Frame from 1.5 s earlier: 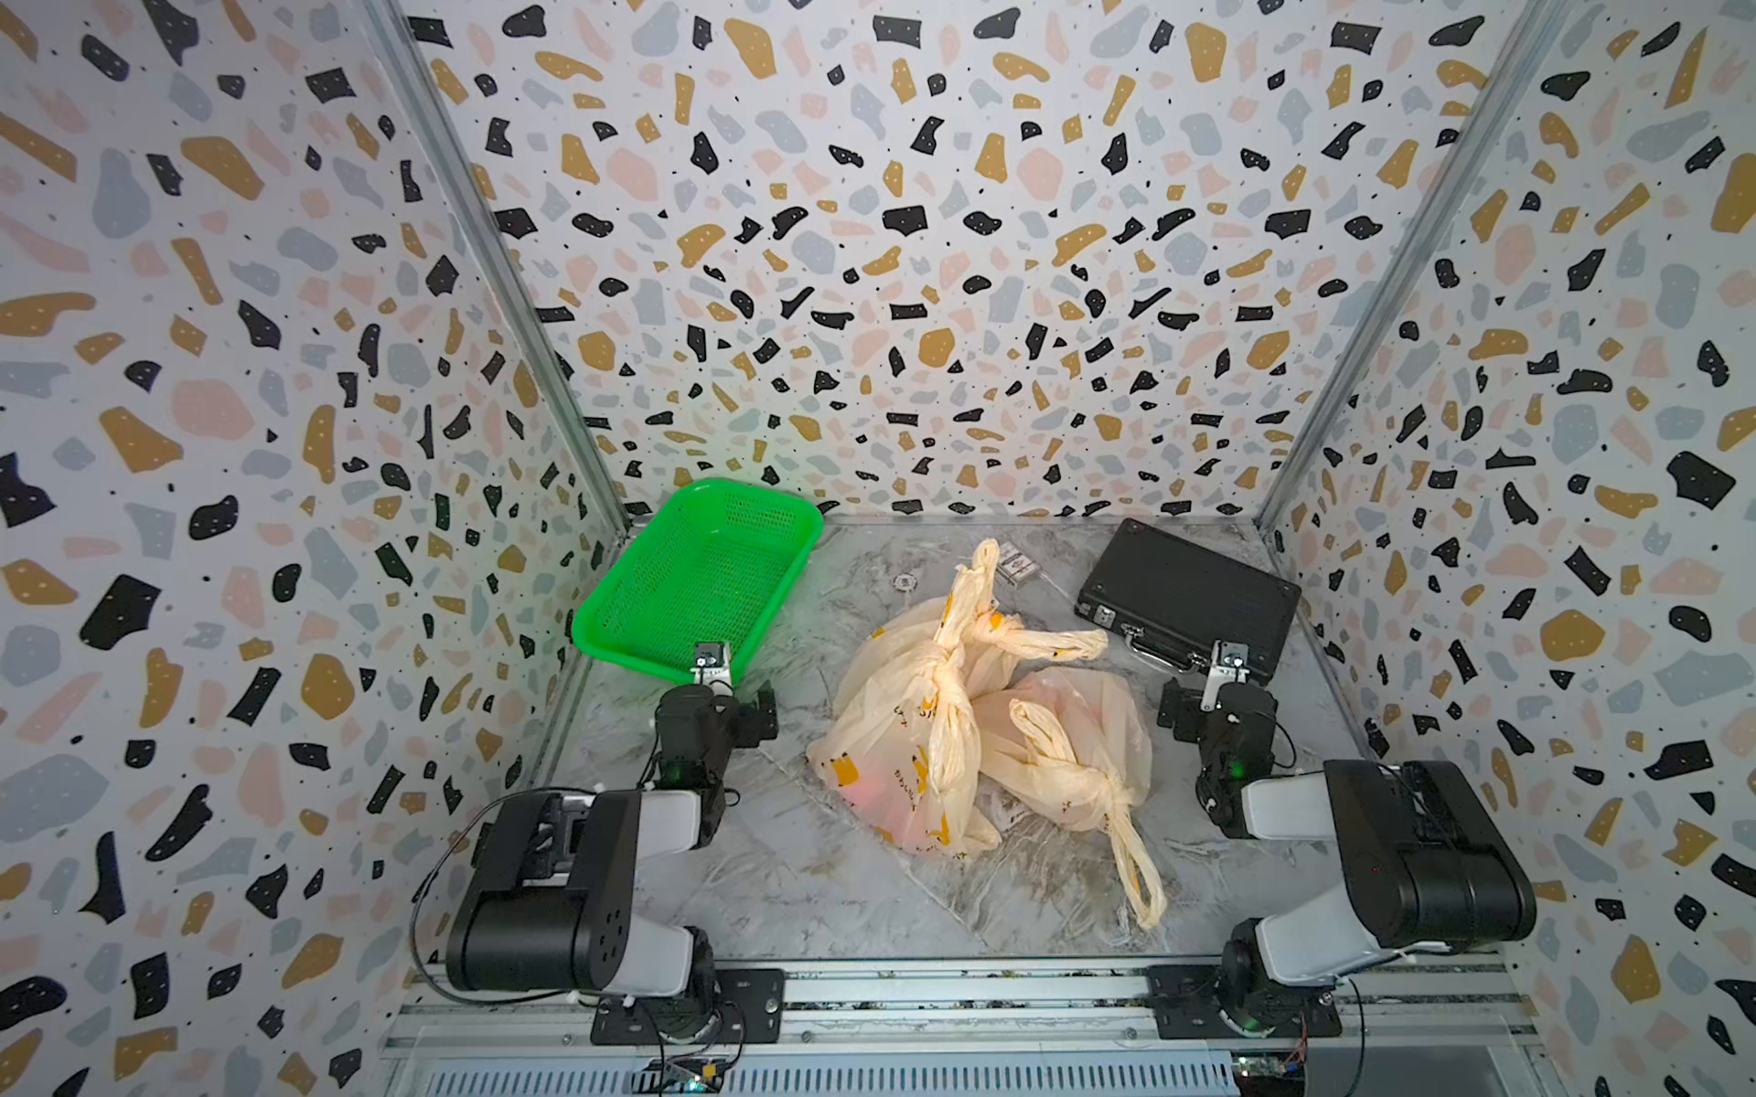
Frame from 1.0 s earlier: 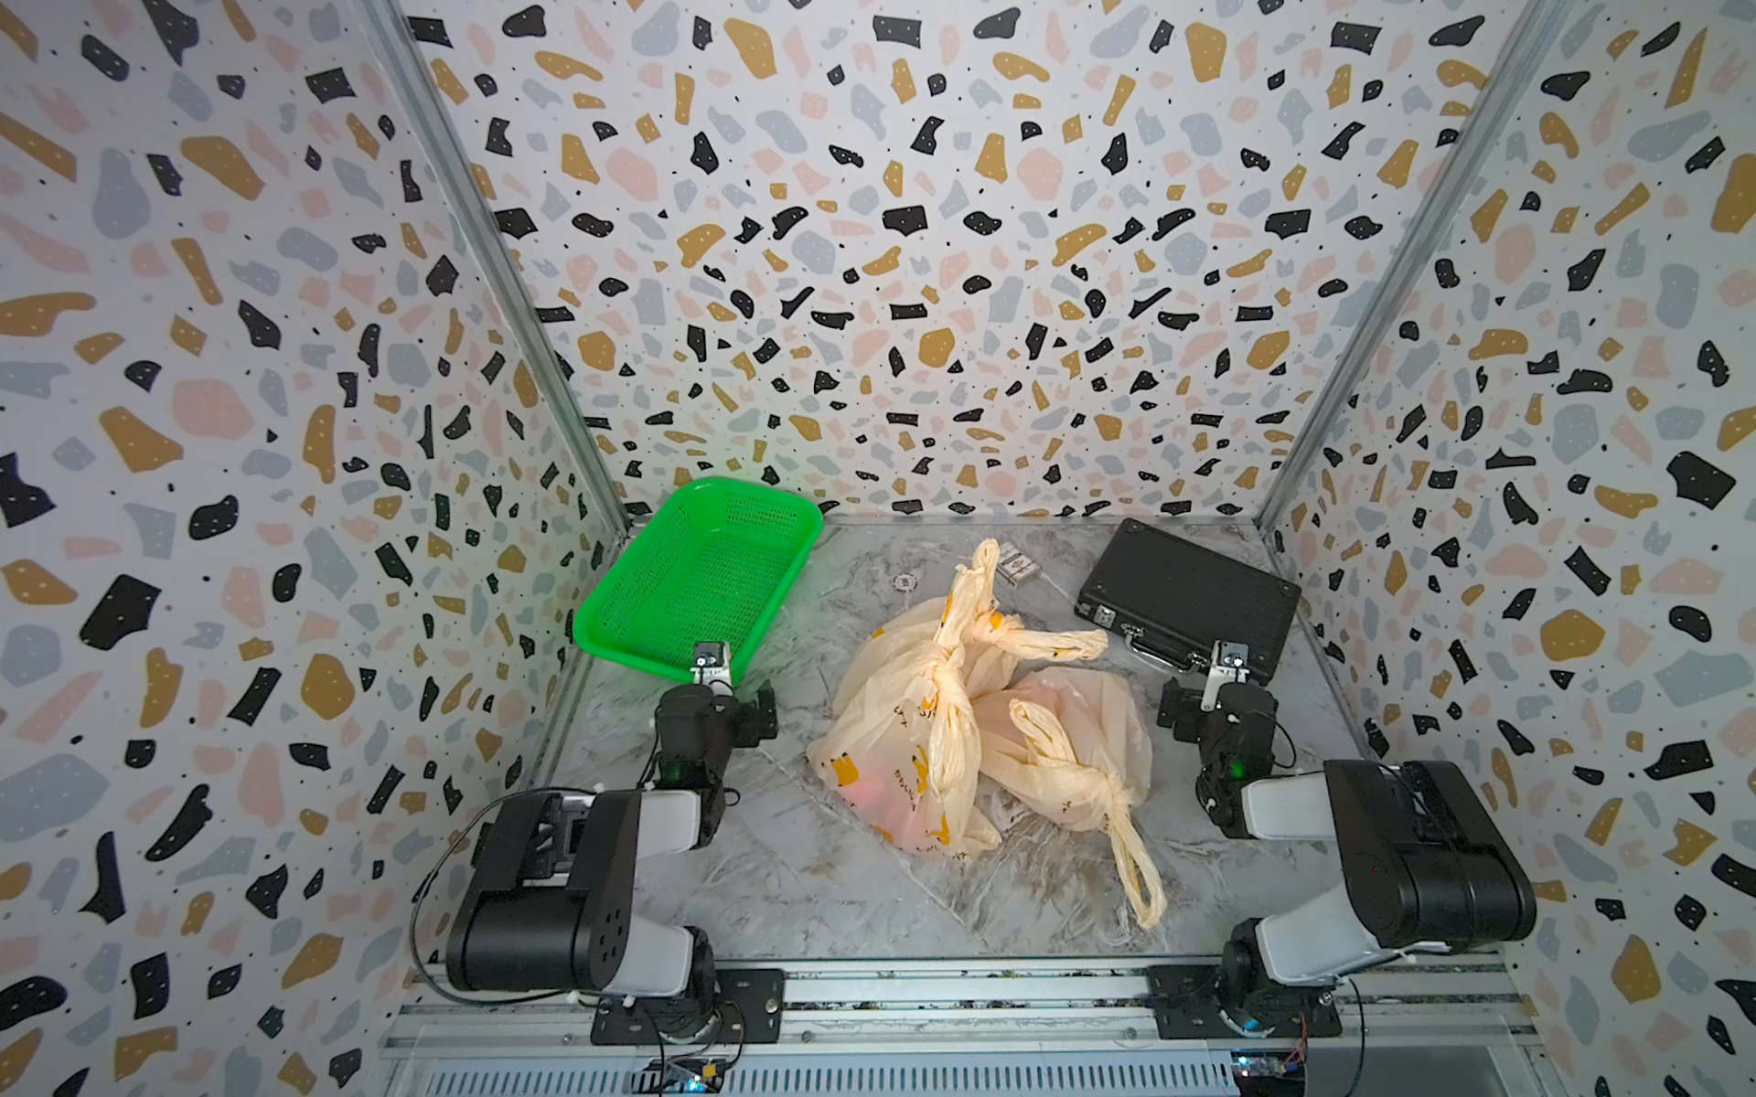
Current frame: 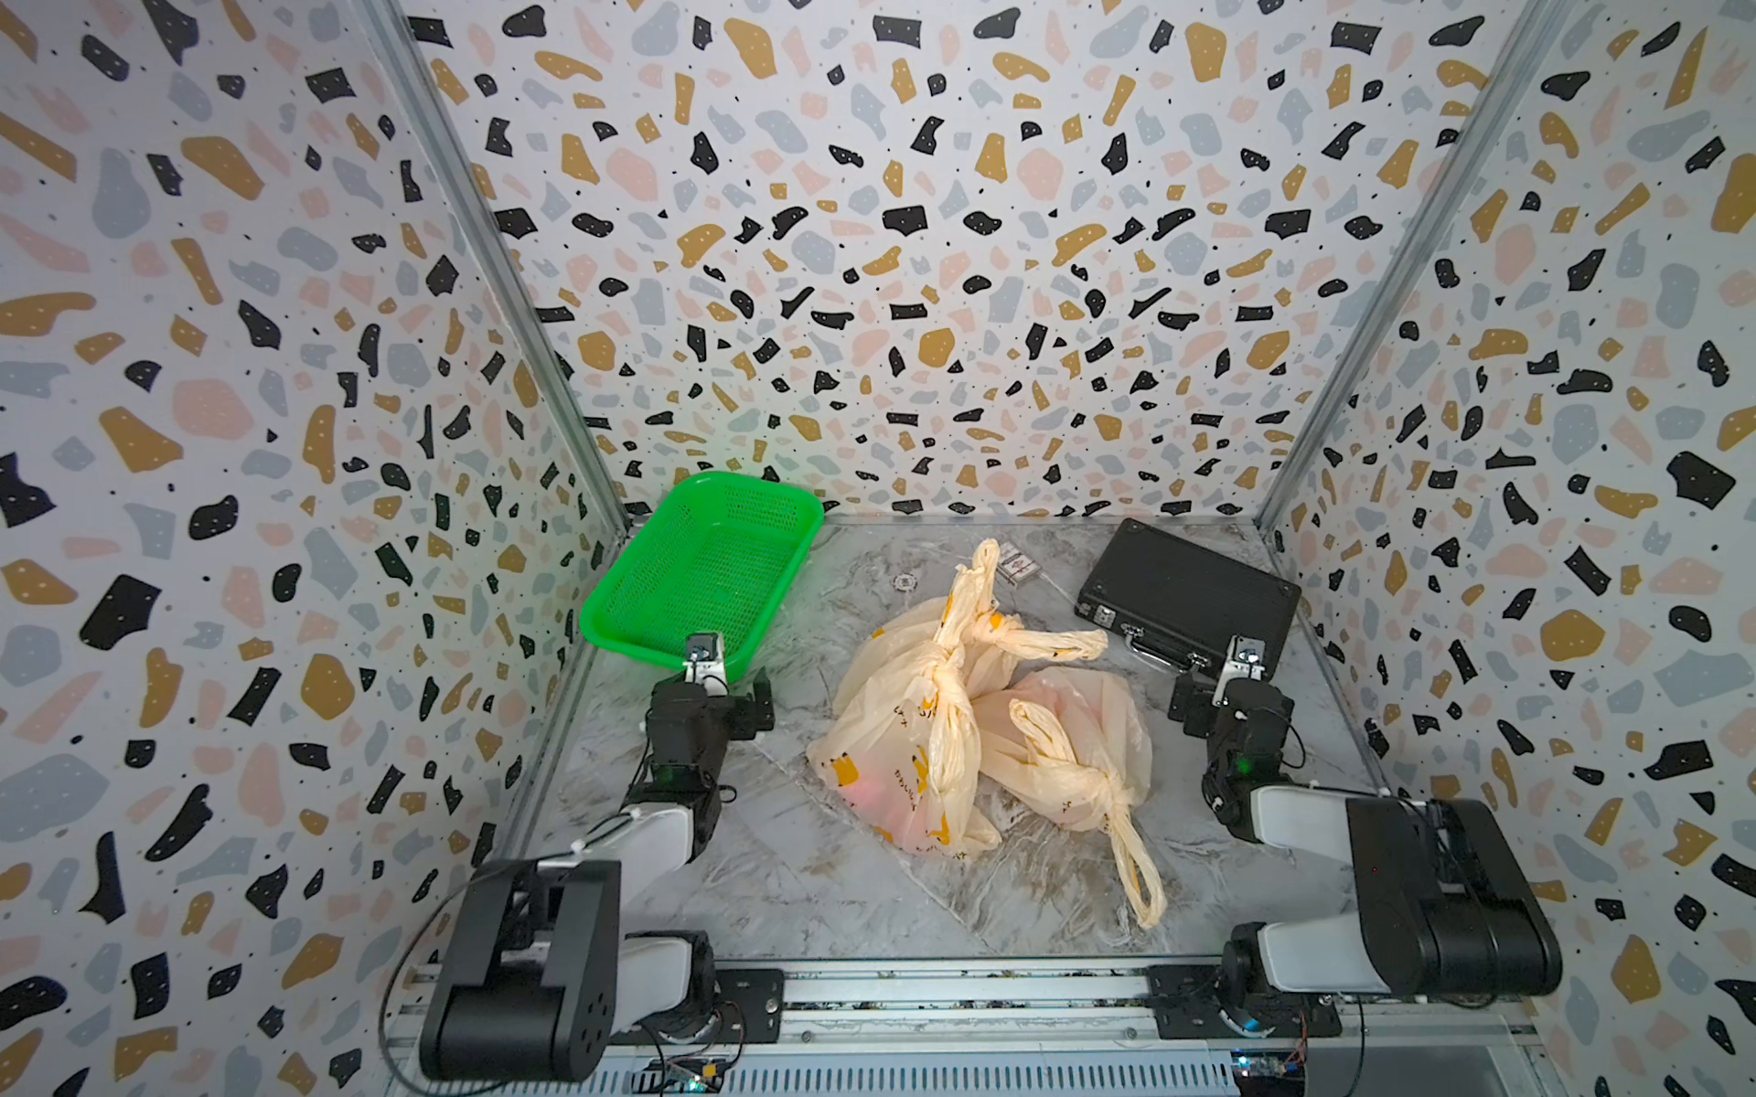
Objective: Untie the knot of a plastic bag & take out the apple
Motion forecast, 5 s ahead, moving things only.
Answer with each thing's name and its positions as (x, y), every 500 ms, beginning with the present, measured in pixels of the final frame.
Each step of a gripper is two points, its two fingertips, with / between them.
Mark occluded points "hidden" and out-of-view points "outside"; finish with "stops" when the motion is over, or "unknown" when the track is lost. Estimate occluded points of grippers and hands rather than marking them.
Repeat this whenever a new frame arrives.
robot's left gripper: (693, 675)/(763, 674) (686, 657)/(760, 651) (777, 630)/(850, 653) (849, 657)/(909, 696) (882, 650)/(928, 692) (882, 635)/(930, 677) (903, 649)/(909, 655) (847, 638)/(848, 639) (815, 670)/(816, 670) (805, 644)/(807, 644) (810, 647)/(811, 647)
robot's right gripper: (1198, 675)/(1269, 690) (1225, 652)/(1294, 686) (1136, 638)/(1190, 653) (1016, 698)/(1047, 684) (959, 708)/(977, 695) (957, 705)/(957, 704) (955, 714)/(955, 714) (994, 724)/(994, 724) (1012, 778)/(1016, 773) (969, 705)/(997, 679) (960, 724)/(981, 695)

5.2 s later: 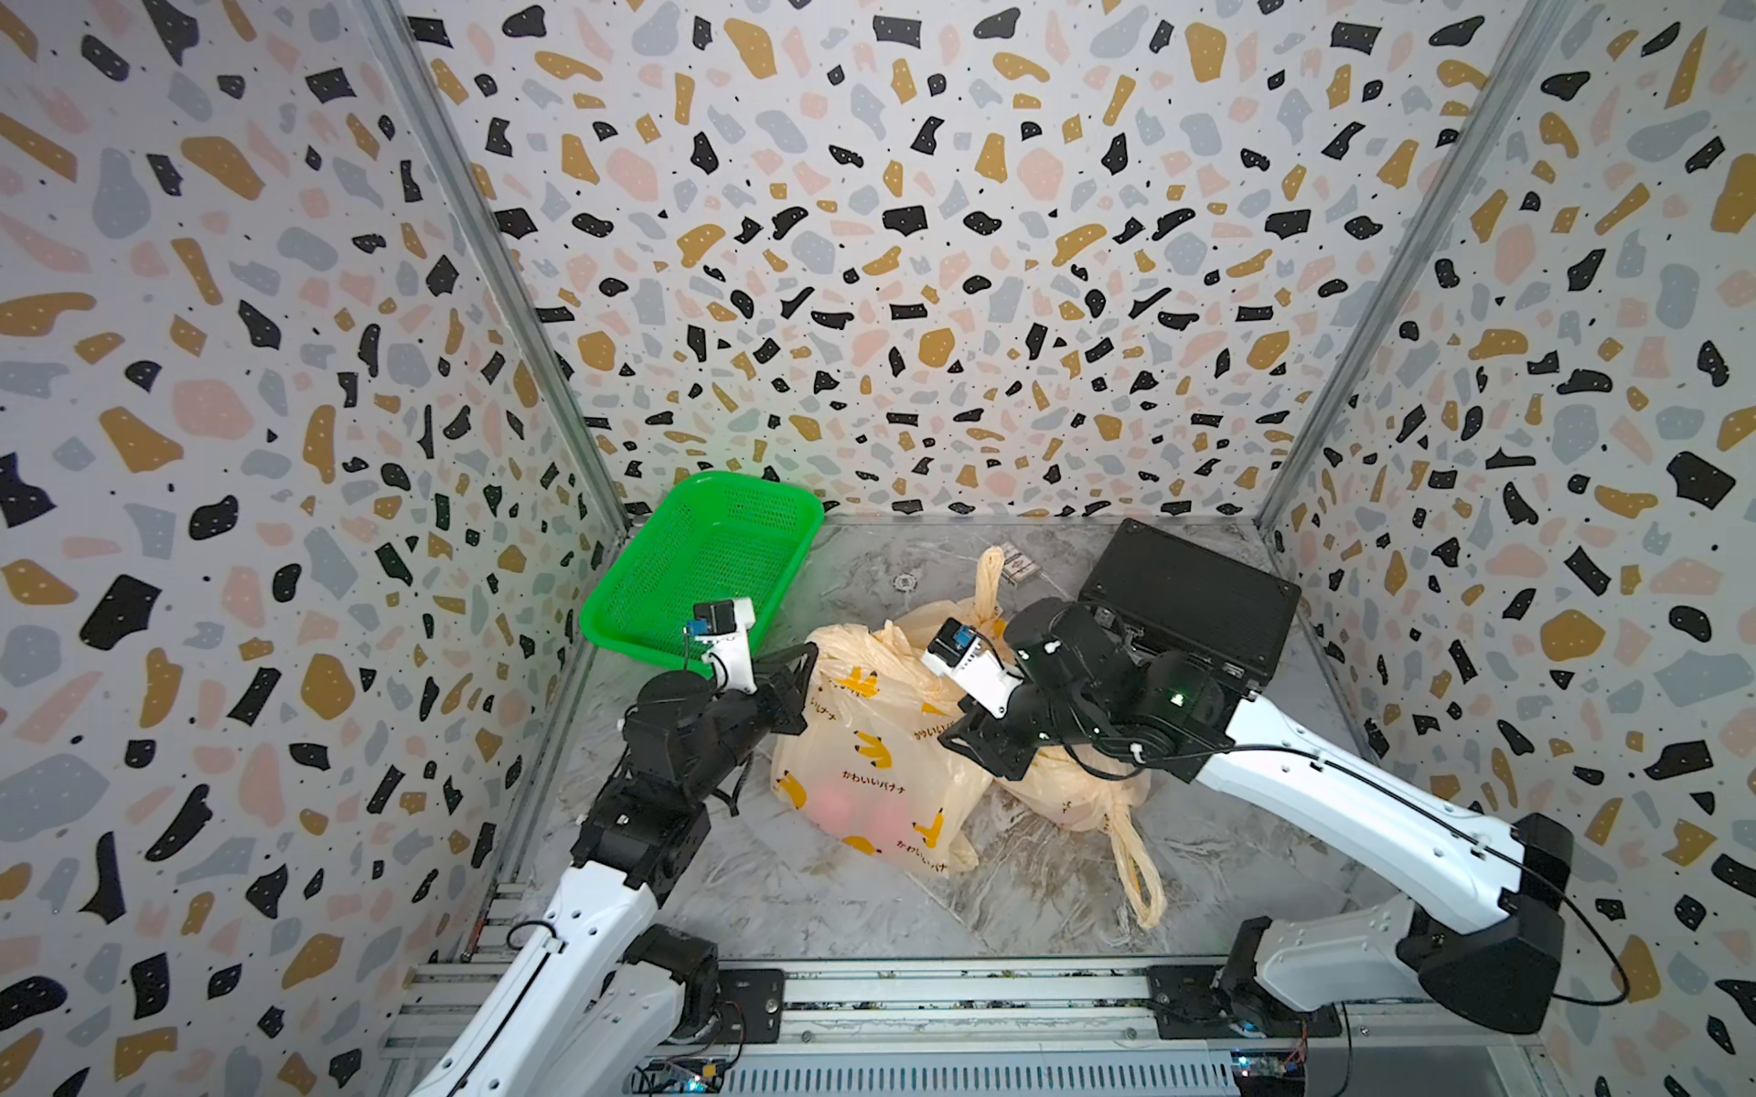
robot's left gripper: (813, 647)/(814, 647) (815, 645)/(816, 645) (816, 646)/(817, 646) (816, 647)/(817, 647) (812, 631)/(814, 631) (777, 650)/(827, 643) (785, 754)/(829, 737) (835, 707)/(887, 692) (846, 708)/(898, 690) (886, 692)/(887, 692) (877, 707)/(878, 707)
robot's right gripper: (942, 735)/(962, 704) (939, 708)/(957, 682) (934, 701)/(945, 684) (954, 696)/(954, 695) (1026, 788)/(1026, 788) (986, 783)/(986, 783) (992, 781)/(992, 781) (993, 792)/(993, 792) (985, 812)/(985, 812) (983, 807)/(983, 807) (1006, 748)/(1045, 689)

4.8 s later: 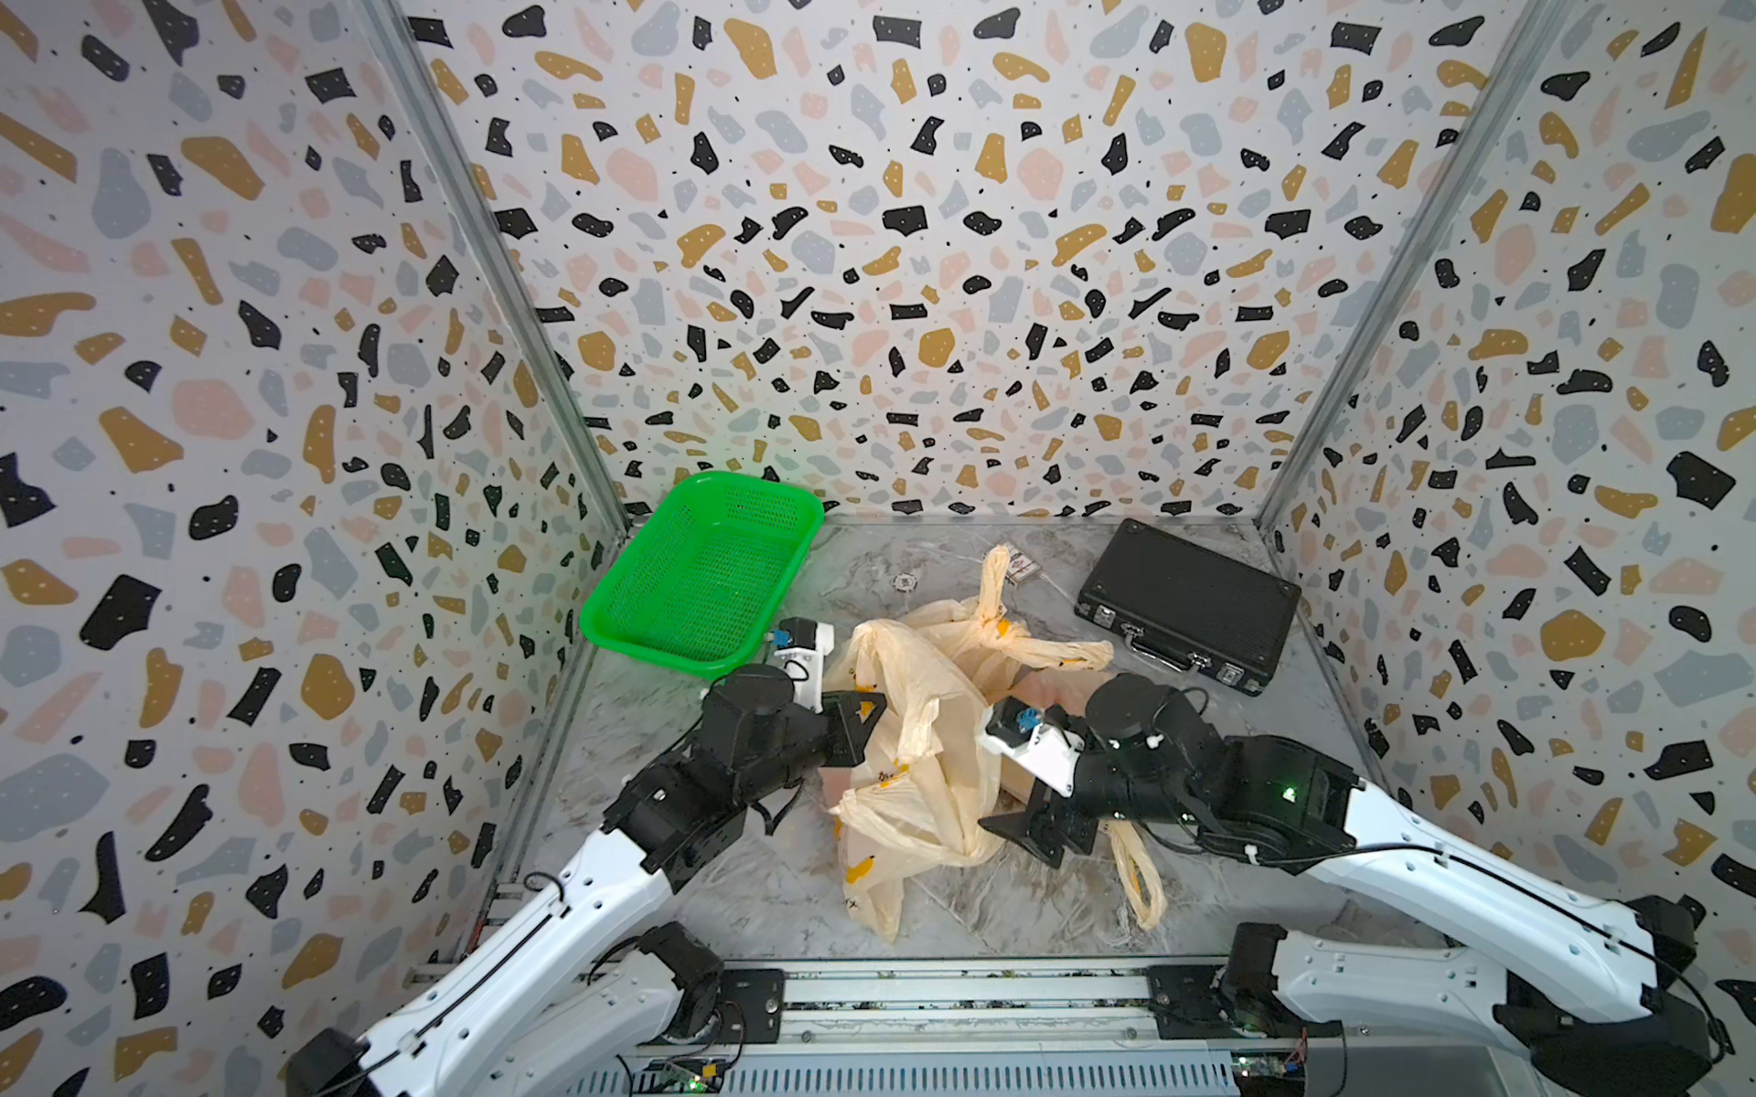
banana-print plastic bag: (914, 760) (910, 761) (907, 762) (902, 762) (893, 762) (883, 762) (871, 759) (861, 757) (859, 758) (856, 760) (867, 784)
knotted banana-print plastic bag: (982, 644) (982, 644) (982, 644) (986, 643) (995, 640) (1004, 636) (1007, 639) (1010, 642) stops
robot's left gripper: (881, 698)/(882, 698) (883, 721)/(884, 721) (896, 715)/(897, 715) (786, 713)/(787, 712) (758, 735)/(759, 734) (738, 760)/(744, 755) (735, 751)/(744, 744) (738, 746)/(745, 740) (738, 743)/(744, 738) (739, 741)/(745, 736) (742, 730)/(752, 720)
robot's right gripper: (982, 815)/(1009, 741) (968, 751)/(1001, 702) (922, 724)/(937, 708) (1020, 662)/(1020, 662) (1028, 673)/(1029, 673) (1023, 704)/(1040, 698) (981, 670)/(1025, 647) (948, 699)/(995, 651) (960, 706)/(1010, 647) (887, 754)/(921, 693) (917, 863)/(917, 863)

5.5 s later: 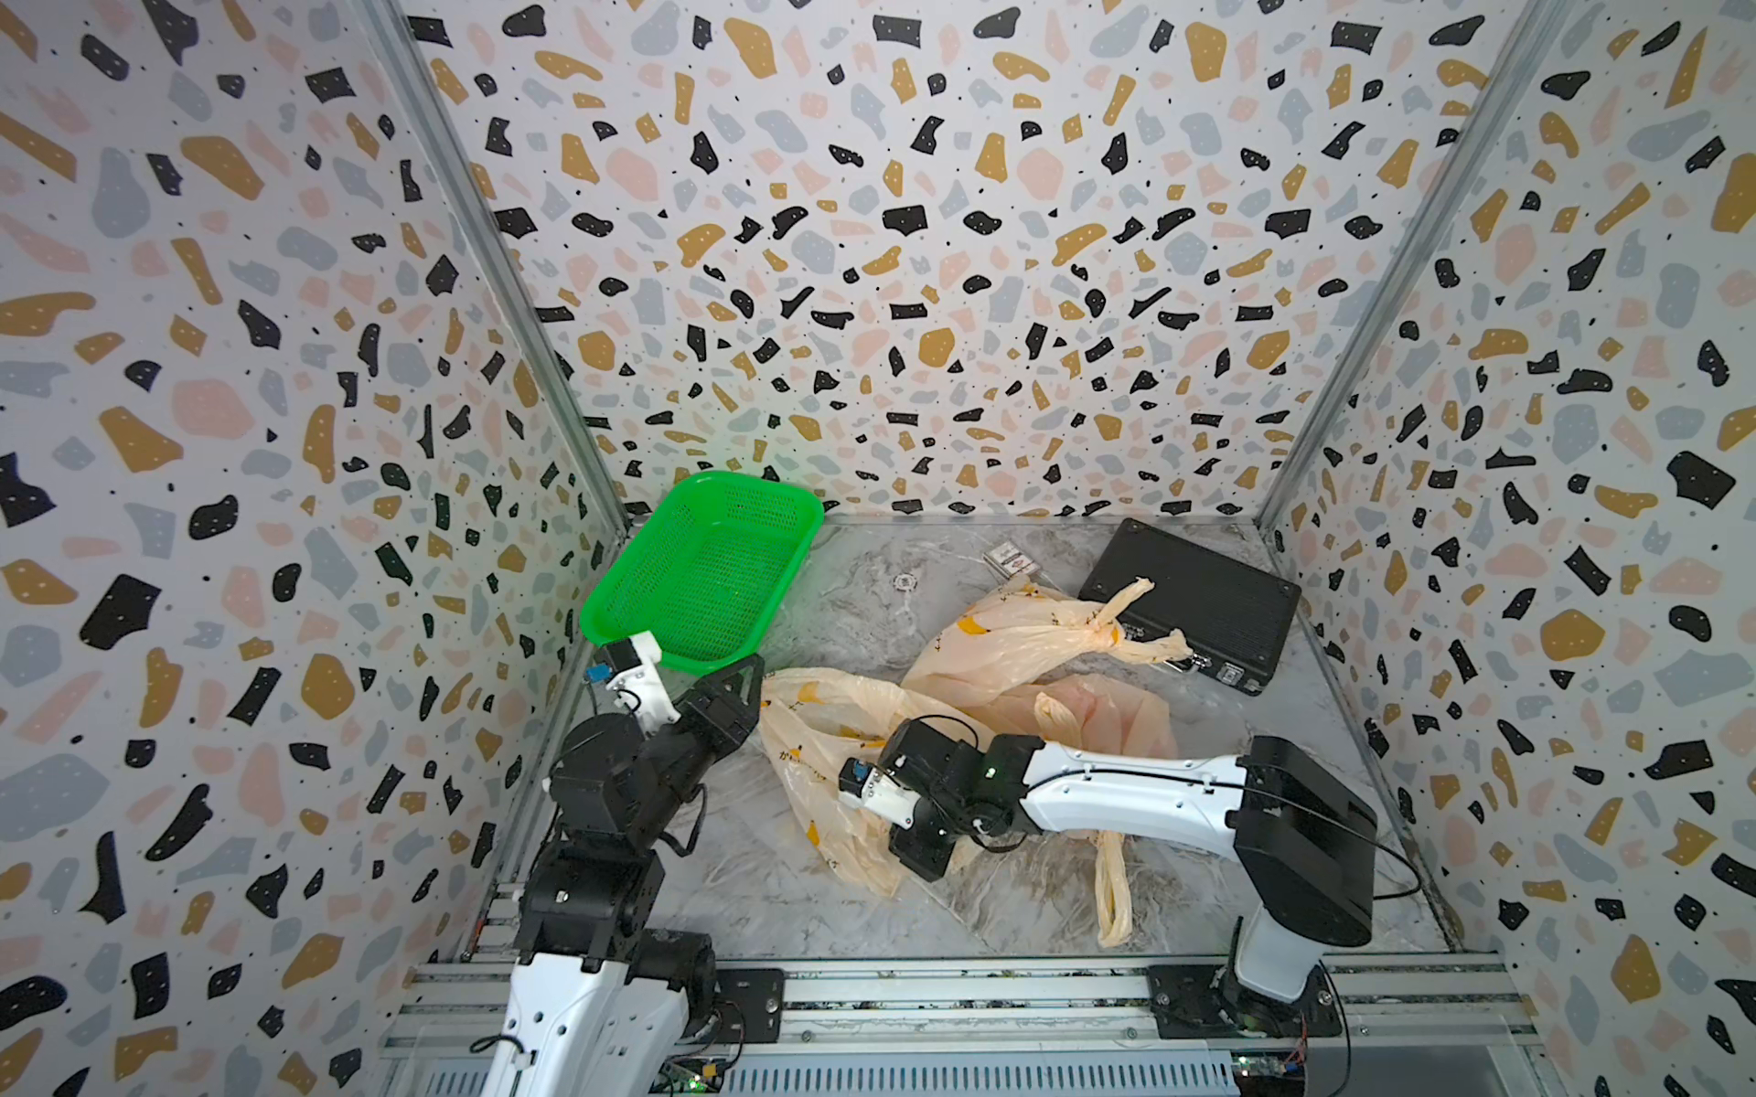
banana-print plastic bag: (859, 765) (869, 765) (886, 769) (921, 783) (931, 771) (941, 763) (945, 768) (940, 762) (926, 749) stops
robot's left gripper: (741, 674)/(761, 659) (833, 756)/(854, 738) (850, 760)/(866, 753) (865, 787)/(877, 786) (850, 827)/(853, 827) (794, 823)/(810, 819) (904, 742)/(923, 744) (889, 853)/(906, 856) (865, 885)/(880, 885) (865, 837)/(897, 843) (882, 799)/(909, 805)
robot's right gripper: (891, 853)/(891, 852) (884, 868)/(900, 836) (889, 823)/(913, 770) (894, 712)/(931, 667) (965, 661)/(966, 661) (997, 673)/(997, 673) (991, 666)/(991, 666) (989, 659)/(989, 659) (982, 637)/(983, 637) (963, 643)/(985, 636) (953, 636)/(995, 616)

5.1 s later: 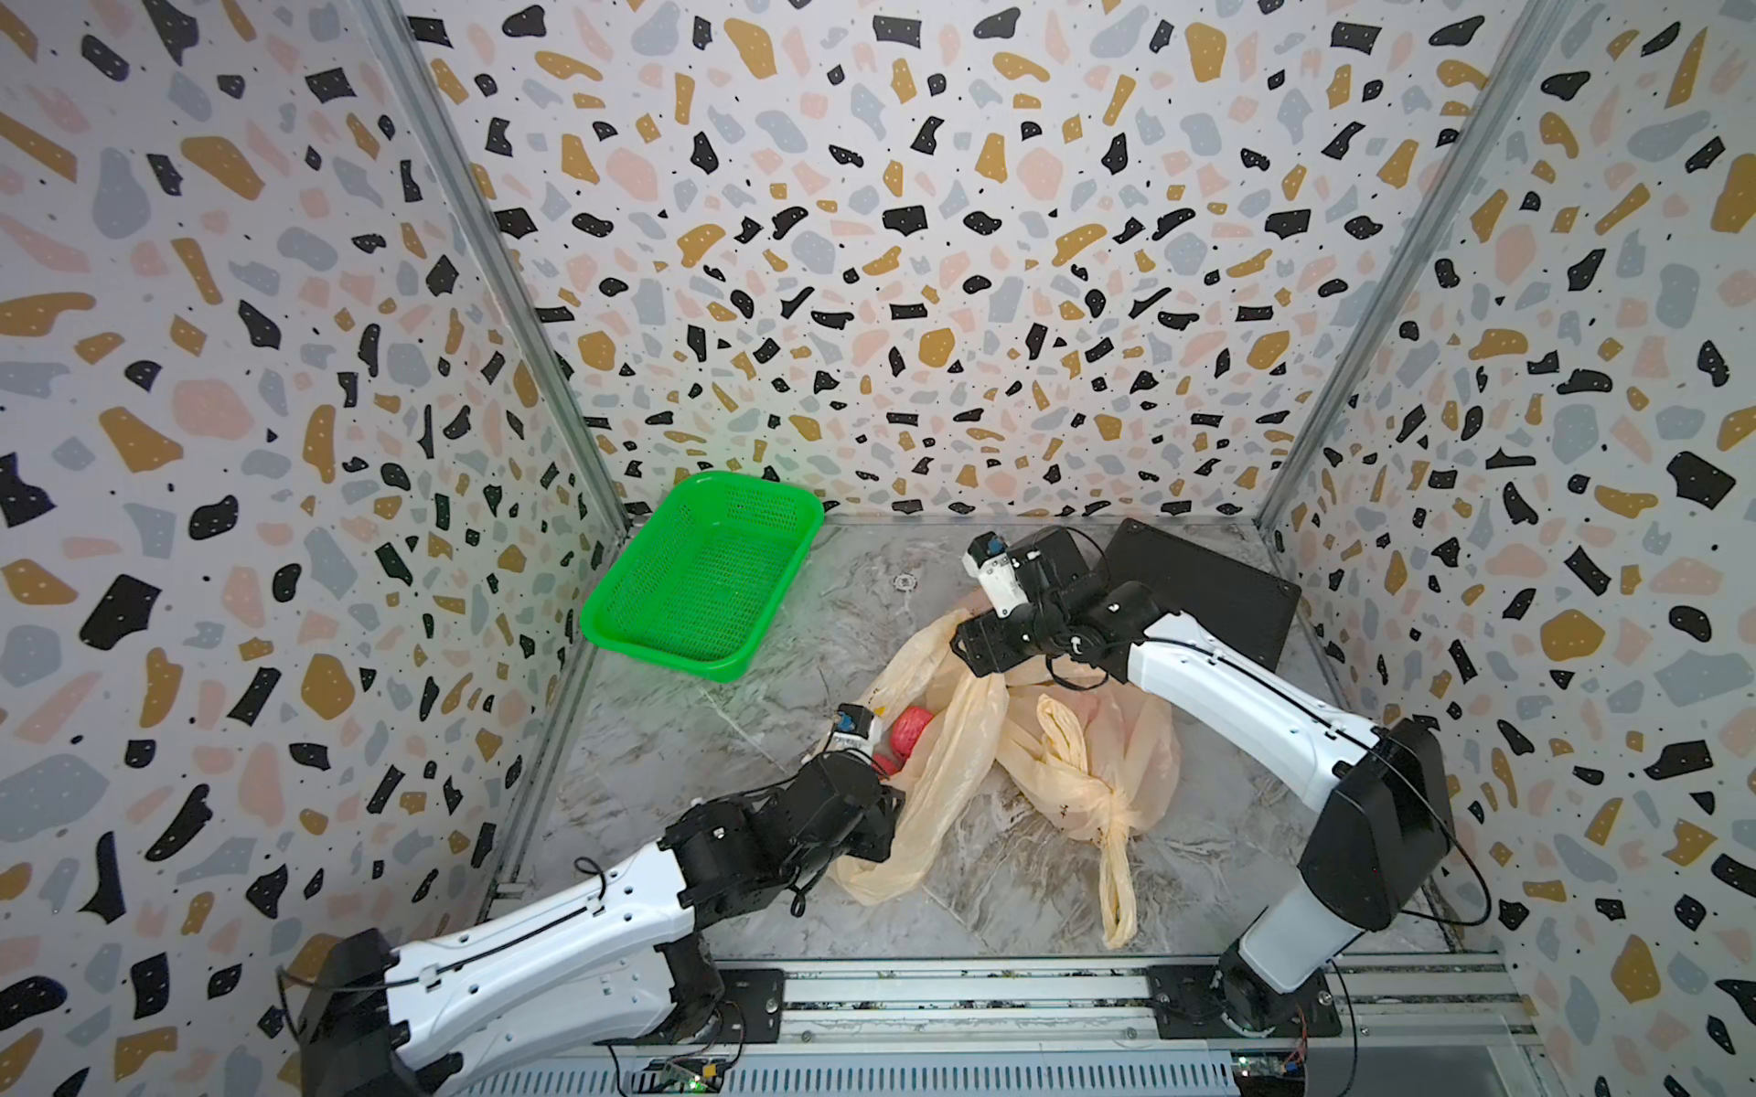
banana-print plastic bag: (922, 757) (913, 766) (913, 777) (916, 789) stops
robot's left gripper: (876, 791)/(901, 796) (881, 750)/(902, 752) (868, 755)/(898, 754) (869, 776)/(908, 774) (850, 771)/(891, 769) (872, 769)/(907, 769) (863, 760)/(905, 763) (858, 766)/(910, 768) (832, 797)/(887, 801) (846, 794)/(900, 797) (839, 783)/(887, 783)
robot's right gripper: (953, 644)/(998, 622) (960, 675)/(982, 659) (955, 773)/(955, 772) (972, 814)/(972, 814) stops

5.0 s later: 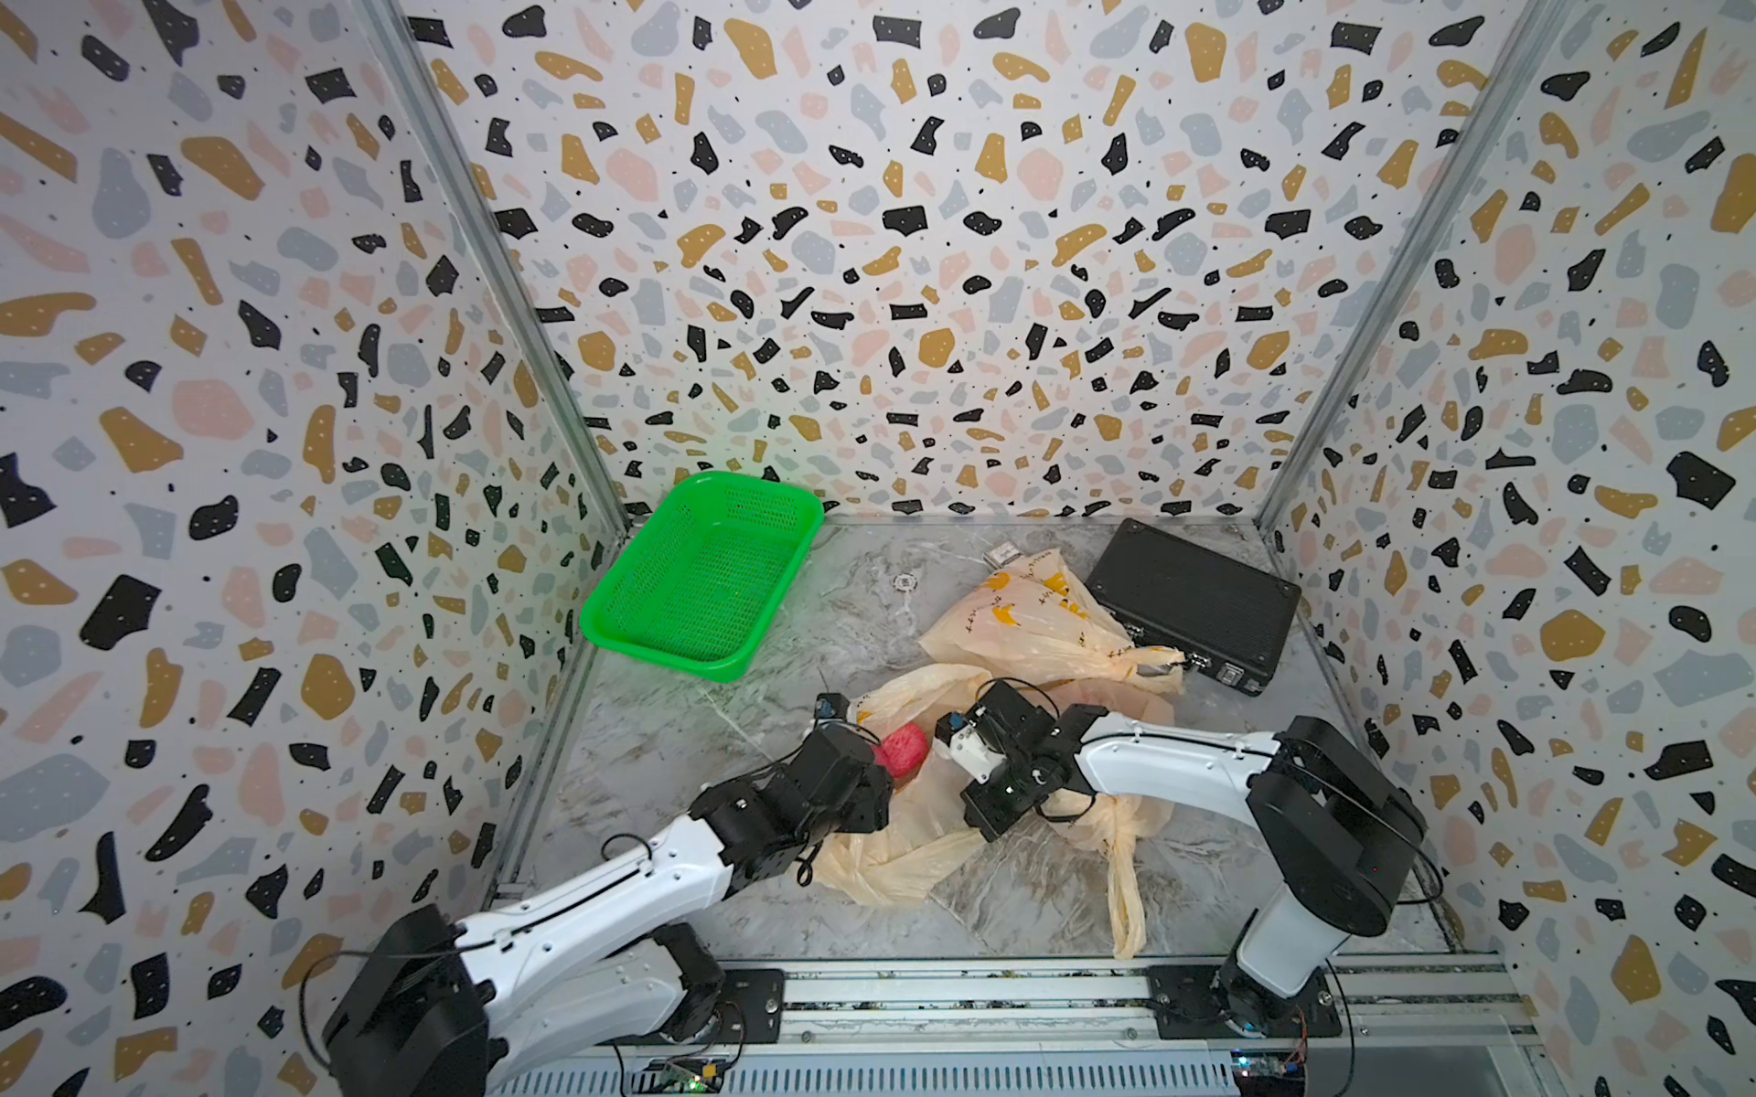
red apple: (900, 751) (854, 766) (860, 745) (852, 750) (838, 753) (831, 720) (809, 671) (771, 623) (708, 587) stops
robot's left gripper: (839, 781)/(886, 782) (835, 778)/(878, 777) (847, 759)/(885, 749) (844, 763)/(879, 750) (821, 767)/(857, 751) (832, 743)/(869, 733) (803, 691)/(854, 686) (744, 644)/(792, 630) (691, 602)/(729, 581) stops
robot's right gripper: (967, 820)/(967, 820) (972, 825)/(974, 823) (925, 809)/(955, 769) (913, 797)/(914, 797) (977, 834)/(977, 834) (993, 846)/(997, 842) (952, 824)/(986, 781) (964, 814)/(1006, 760) (960, 739)/(1012, 698) (953, 723)/(1007, 689) (954, 710)/(1007, 680)

